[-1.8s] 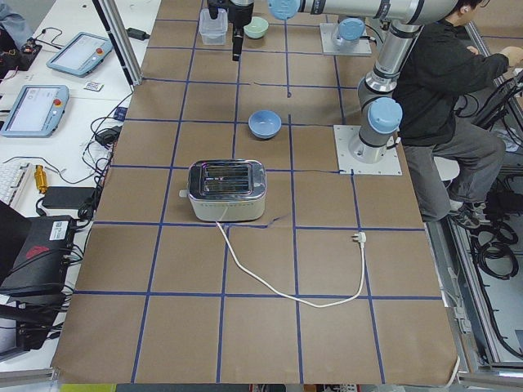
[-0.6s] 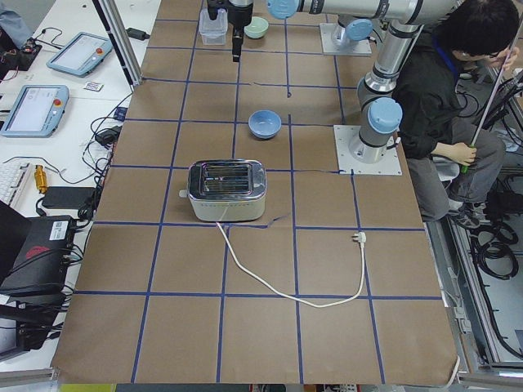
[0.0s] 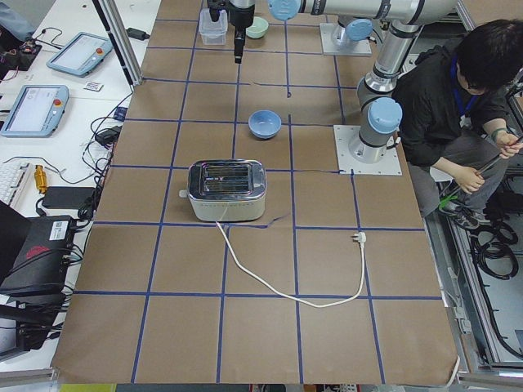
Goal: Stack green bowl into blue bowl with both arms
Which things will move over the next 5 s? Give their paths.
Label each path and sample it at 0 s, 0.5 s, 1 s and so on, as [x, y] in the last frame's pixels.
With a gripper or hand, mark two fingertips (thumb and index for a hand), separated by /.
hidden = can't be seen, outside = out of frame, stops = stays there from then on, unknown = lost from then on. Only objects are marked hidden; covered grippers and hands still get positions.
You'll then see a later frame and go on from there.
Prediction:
blue bowl: [265, 124] [265, 124] [265, 124] [265, 124] [265, 124] [262, 120] [255, 106] [245, 87] [239, 77] stops
human hand on the left: [480, 174]/[482, 183] [471, 185]/[472, 193] [462, 195]/[463, 204] [455, 202]/[455, 210] [452, 204]/[450, 213] [452, 204]/[450, 213] [454, 202]/[452, 212] [457, 201]/[455, 210] stops
human hand on the right: [511, 147]/[520, 147] [491, 165]/[495, 169] [471, 183]/[470, 192] [461, 191]/[458, 203] [462, 190]/[458, 201] [462, 189]/[457, 199] [465, 191]/[460, 200] [470, 194]/[465, 203] stops
robot's left gripper: [239, 64]/[241, 49] [243, 69]/[245, 54] [252, 107]/[255, 91] [261, 136]/[263, 120] [264, 141]/[266, 128] [264, 135]/[264, 134] [254, 119]/[254, 118] [250, 94]/[249, 93] [244, 87]/[244, 85] [245, 84]/[244, 79] [232, 92]/[231, 75]
robot's right gripper: outside outside outside outside outside outside outside [252, 15]/[257, 5] [255, 23]/[260, 14] [257, 26]/[261, 19] [259, 24]/[260, 23]

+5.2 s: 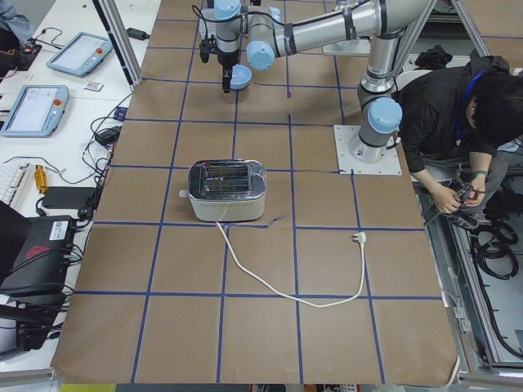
green bowl: hidden hidden hidden [238, 38] [238, 52] [237, 61] [236, 66] [236, 73] stops
human hand on the right: [471, 194]/[465, 204] [467, 192]/[463, 204] [463, 191]/[461, 203] [464, 191]/[459, 201] [460, 188]/[458, 199] [467, 191]/[468, 202] [480, 198]/[485, 208] [475, 197]/[479, 207] [474, 196]/[476, 207] [474, 195]/[474, 206] [473, 194]/[471, 205]
robot's left gripper: [229, 93]/[230, 77] [237, 73]/[239, 57] [241, 68]/[241, 52] stops
robot's right gripper: [259, 23]/[260, 23] [252, 15]/[252, 15] [245, 18]/[246, 18] [245, 34]/[246, 33] [245, 51]/[245, 50] [246, 58]/[246, 58] [243, 62]/[244, 62] [242, 65]/[242, 64] [231, 53]/[238, 47] [238, 23]/[243, 15] [253, 1]/outside

